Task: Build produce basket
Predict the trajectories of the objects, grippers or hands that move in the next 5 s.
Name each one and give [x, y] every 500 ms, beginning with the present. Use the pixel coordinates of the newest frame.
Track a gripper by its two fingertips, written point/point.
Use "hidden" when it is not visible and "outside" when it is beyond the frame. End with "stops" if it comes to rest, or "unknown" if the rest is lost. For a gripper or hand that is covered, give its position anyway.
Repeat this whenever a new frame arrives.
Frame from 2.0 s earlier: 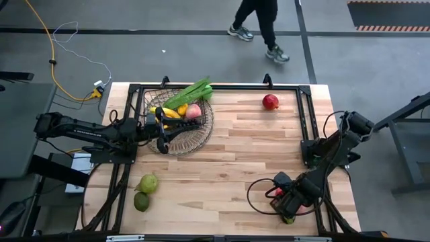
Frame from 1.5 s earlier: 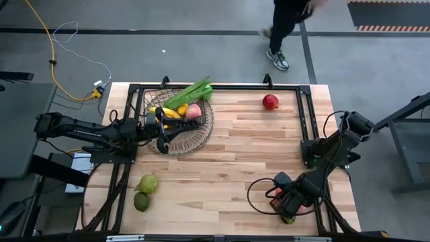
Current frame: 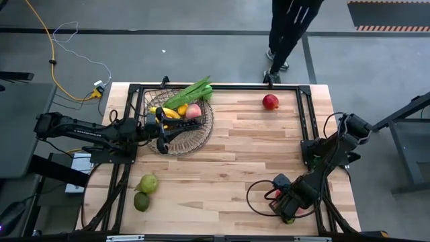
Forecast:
red bell pepper: [282, 195] [282, 192] [261, 190] [217, 145] [195, 113] [208, 122] [221, 130] [225, 138] [227, 145] [226, 145] [212, 132]
robot's left gripper: [183, 121]/[184, 129] [183, 121]/[184, 129] [182, 128]/[181, 136] [180, 127]/[178, 136] [180, 128]/[178, 136] [180, 128]/[178, 136] [181, 123]/[180, 132] stops
robot's right gripper: [283, 199]/[287, 197] [286, 194]/[286, 193] [267, 188]/[267, 188] [226, 145]/[226, 144] [205, 113]/[205, 113] [212, 121]/[212, 121] [233, 130]/[233, 130] [233, 135]/[233, 135] [238, 143]/[238, 143] [238, 142]/[238, 142] [224, 131]/[224, 131]

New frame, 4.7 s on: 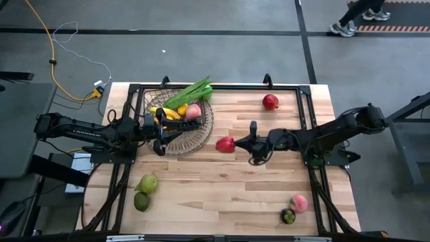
red bell pepper: [225, 145] [204, 123] [195, 114] [194, 114] [195, 116] stops
robot's right gripper: [234, 144]/[234, 143] [212, 123]/[212, 123] [203, 114]/[204, 113] [202, 116]/[202, 115] [207, 121]/[210, 112] [237, 129]/[240, 121] [242, 122]/[247, 115] [263, 108]/[271, 107] [272, 108]/[280, 105] [274, 111]/[281, 106] [276, 112]/[282, 106]

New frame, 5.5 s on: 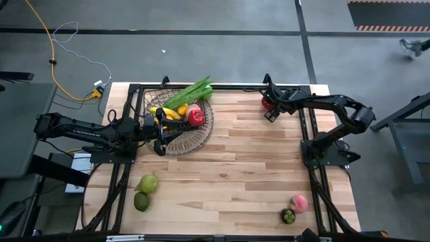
dark red pomegranate: [269, 102] [268, 102] [264, 107] [250, 112] [244, 116] [243, 119] [240, 119] [233, 120] [226, 121] [191, 138] [170, 146]
robot's right gripper: [274, 110]/[279, 104] [277, 108]/[277, 107] [276, 110]/[276, 110] [259, 113]/[259, 113] [251, 120]/[251, 120] [251, 120]/[251, 120] [250, 121]/[250, 121] [250, 121]/[250, 121] [236, 120]/[236, 120] [208, 112]/[208, 112] [218, 117]/[218, 117]

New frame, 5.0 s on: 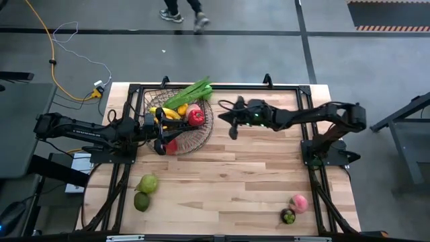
dark red pomegranate: [170, 146] [165, 145] [160, 145] [155, 144] stops
robot's left gripper: [182, 122]/[183, 131] [182, 122]/[183, 131] [182, 122]/[183, 130] [184, 124]/[185, 133] [193, 130]/[193, 145] [174, 136]/[181, 150] [150, 142]/[162, 154] [151, 142]/[161, 156] [147, 138]/[158, 151] [152, 137]/[162, 149] [152, 137]/[162, 149]
robot's right gripper: [218, 117]/[218, 117] [245, 121]/[245, 121] [241, 123]/[243, 119] [239, 133]/[241, 122] stops

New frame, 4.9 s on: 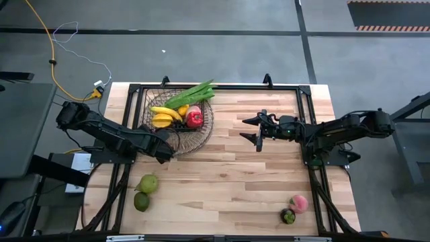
dark red pomegranate: [158, 142] [158, 142] [161, 145] [182, 143] [202, 129] [192, 125] [190, 125] [186, 114] [180, 110] stops
robot's left gripper: [152, 137]/[162, 149] [152, 138]/[160, 148] [157, 146]/[164, 157] [180, 134]/[183, 148] [199, 122]/[201, 136] [186, 120]/[188, 133] [186, 120]/[187, 132] [181, 109]/[186, 119] [170, 107]/[181, 114] stops

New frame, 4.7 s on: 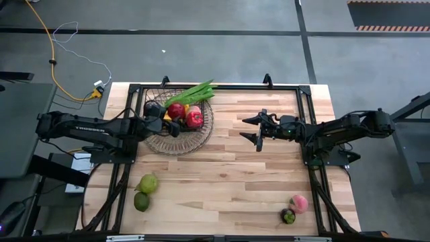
robot's left gripper: [169, 108]/[181, 116] [169, 107]/[182, 115] [187, 119]/[189, 135] [187, 122]/[188, 138] [187, 121]/[188, 138] [187, 121]/[188, 137] [190, 124]/[191, 141] [191, 127]/[192, 144] [183, 153]/[183, 172] [159, 172]/[161, 190] [146, 173]/[151, 190]

